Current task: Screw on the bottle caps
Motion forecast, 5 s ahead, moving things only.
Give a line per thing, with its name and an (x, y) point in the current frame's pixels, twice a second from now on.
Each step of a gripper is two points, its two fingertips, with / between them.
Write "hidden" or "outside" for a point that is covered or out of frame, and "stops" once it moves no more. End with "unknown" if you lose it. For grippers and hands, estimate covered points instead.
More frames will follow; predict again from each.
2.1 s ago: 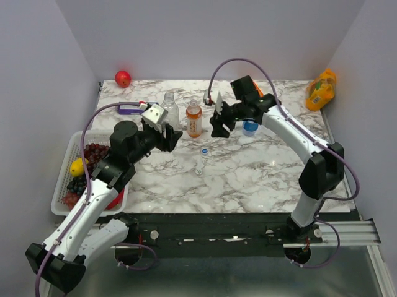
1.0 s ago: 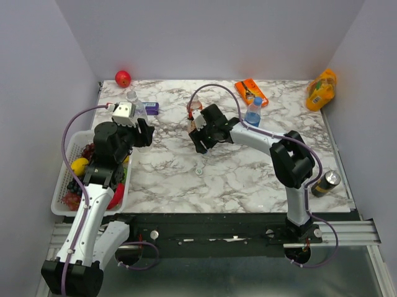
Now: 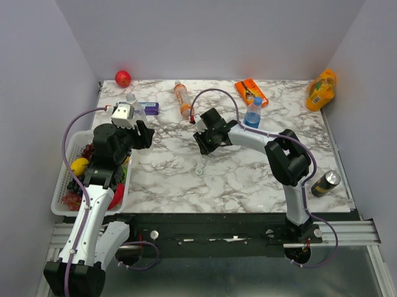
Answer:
clear plastic bottle: (138, 120) (154, 133) (185, 150) (198, 158) (202, 160) (201, 160) (201, 160) (198, 155) (196, 153) (198, 156) (200, 157)
blue and white bottle cap: hidden hidden (221, 133) (222, 145) (220, 149) (219, 150) (218, 149) hidden hidden (213, 143) (216, 148)
robot's left gripper: (140, 127)/(153, 129) (155, 133)/(167, 138) (189, 154)/(194, 167) (203, 158)/(205, 172) (206, 159)/(207, 173) (206, 157)/(207, 171) (205, 156)/(207, 170) (196, 149)/(203, 161) (195, 148)/(203, 159) (198, 154)/(202, 167) (202, 156)/(203, 170)
robot's right gripper: (202, 153)/(206, 149) (206, 146)/(209, 141) (221, 136)/(220, 127) (221, 151)/(217, 143) (220, 155)/(216, 147) (220, 157)/(216, 149) (218, 156)/(214, 148) (204, 139)/(205, 134) (196, 121)/(204, 112) (227, 150)/(223, 127) (223, 161)/(212, 140)

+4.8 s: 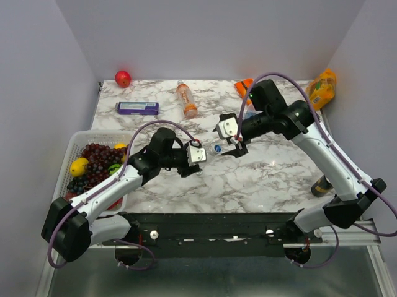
clear plastic bottle: (199, 158) (201, 155) (200, 151) (198, 153) (197, 155) (198, 155) (197, 153) (191, 137) (190, 135) (194, 147) (197, 156)
blue and white bottle cap: (216, 148) hidden (211, 131) (213, 137) (215, 143) (216, 144) (215, 143) (208, 128) (210, 129) (215, 143) (218, 152)
robot's left gripper: (201, 156)/(203, 170) (203, 155)/(206, 168) (202, 152)/(207, 164) (200, 153)/(204, 166) (200, 153)/(203, 167) (200, 153)/(203, 167) (200, 151)/(202, 165) (179, 126)/(186, 137) (175, 119)/(180, 129) (195, 147)/(197, 161) (198, 156)/(199, 170)
robot's right gripper: (221, 154)/(213, 132) (222, 161)/(212, 141) (228, 163)/(223, 145) (227, 136)/(224, 114) (226, 152)/(215, 134) (219, 149)/(210, 138) (217, 149)/(213, 143) (206, 124)/(206, 120) (205, 115)/(207, 117) (229, 149)/(225, 132) (224, 159)/(216, 146)

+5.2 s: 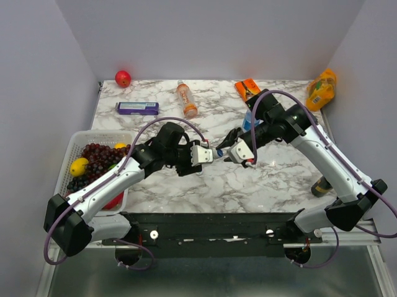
clear plastic bottle: (198, 157) (195, 146) (192, 136) (191, 127) (199, 129) (201, 131) (202, 130) (203, 130) (213, 131) (231, 133) (233, 136)
blue and white bottle cap: (219, 153) (216, 140) (212, 128) (208, 119) (214, 114) (216, 114) hidden hidden hidden hidden hidden
robot's left gripper: (198, 156)/(199, 170) (199, 156)/(200, 169) (180, 133)/(186, 145) (174, 123)/(181, 134) (189, 132)/(198, 143) (195, 134)/(204, 144) (196, 134)/(205, 143) (197, 134)/(206, 142) (192, 137)/(206, 152) (185, 146)/(198, 163) (185, 146)/(197, 163)
robot's right gripper: (224, 160)/(216, 149) (219, 157)/(215, 151) (206, 125)/(207, 122) (213, 100)/(214, 98) (215, 119)/(218, 110) (212, 108)/(217, 102) (211, 109)/(217, 104) (211, 109)/(215, 106) (218, 107)/(220, 103) (232, 116)/(235, 112) (232, 121)/(235, 117)

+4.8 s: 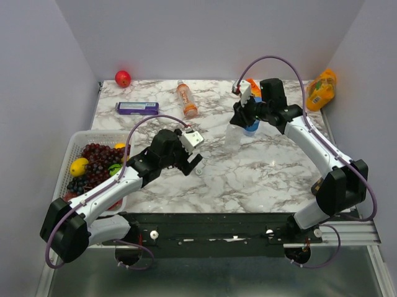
orange-labelled bottle: (186, 100) (186, 100) (186, 100) (186, 100) (186, 100) (186, 100) (187, 100) (188, 100) (186, 100) (192, 108) (204, 118)
robot's left gripper: (185, 146)/(198, 163) (184, 146)/(197, 163) (184, 146)/(197, 162) (184, 146)/(197, 162) (177, 128)/(194, 139) (177, 82)/(196, 84) (174, 96)/(191, 96) (180, 105)/(193, 104) (181, 109)/(189, 110) (184, 117)/(192, 122) (194, 122)/(201, 128)
robot's right gripper: (232, 120)/(235, 116) (231, 120)/(234, 116) (230, 122)/(236, 115) (230, 122)/(237, 115) (224, 119)/(237, 105) (225, 108)/(239, 95) (226, 115)/(240, 102) (227, 116)/(240, 104) (224, 106)/(238, 94) (209, 98)/(215, 97) (206, 94)/(208, 93)

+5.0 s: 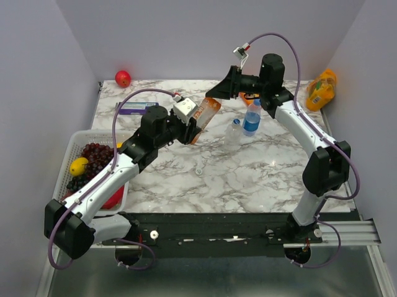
orange-labelled bottle: (204, 118) (206, 119) (207, 120) (205, 121) (197, 124) (153, 110) (134, 106) (132, 110) (132, 114) (140, 120) (160, 132)
robot's left gripper: (194, 122)/(201, 128) (192, 118)/(205, 131) (199, 123)/(210, 137) (204, 125)/(213, 136) (195, 129)/(203, 138) (155, 116)/(166, 120) (138, 112)/(150, 114) (134, 117)/(146, 118) (136, 122)/(148, 123) (137, 124)/(148, 124) (159, 134)/(168, 139)
robot's right gripper: (206, 94)/(208, 93) (202, 92)/(204, 90) (201, 95)/(203, 92) (199, 97)/(200, 94) (204, 90)/(210, 74) (198, 138)/(195, 119) (208, 172)/(200, 159) (202, 176)/(195, 165) (201, 178)/(196, 169) (201, 176)/(197, 170) (198, 163)/(195, 157)

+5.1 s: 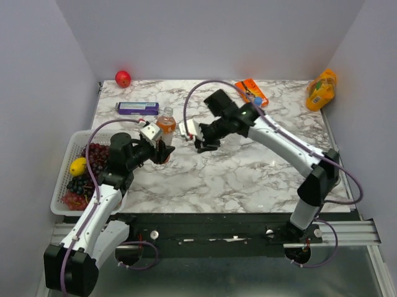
orange-labelled bottle: (164, 135) (192, 165) (197, 168) (197, 168) (196, 168) (195, 168) (195, 168) (192, 166) (189, 164) (189, 160) (193, 152)
white bottle cap: hidden (218, 134) (209, 155) (208, 155) (206, 156) (205, 157) (203, 157) hidden hidden hidden hidden
robot's left gripper: (166, 139)/(175, 146) (195, 164)/(199, 175) (203, 167)/(206, 178) (203, 165)/(207, 176) (202, 165)/(206, 176) (199, 165)/(204, 176) (197, 165)/(202, 175) (192, 164)/(198, 172) (186, 163)/(193, 170) (186, 161)/(193, 167) (192, 155)/(199, 160)
robot's right gripper: (198, 151)/(196, 144) (217, 140)/(215, 132) (211, 157)/(207, 149) (210, 156)/(206, 149) (209, 158)/(204, 150) (208, 160)/(203, 152) (207, 160)/(203, 153) (202, 157)/(200, 150) (199, 150)/(200, 145) (197, 145)/(199, 141) (196, 137)/(201, 129)

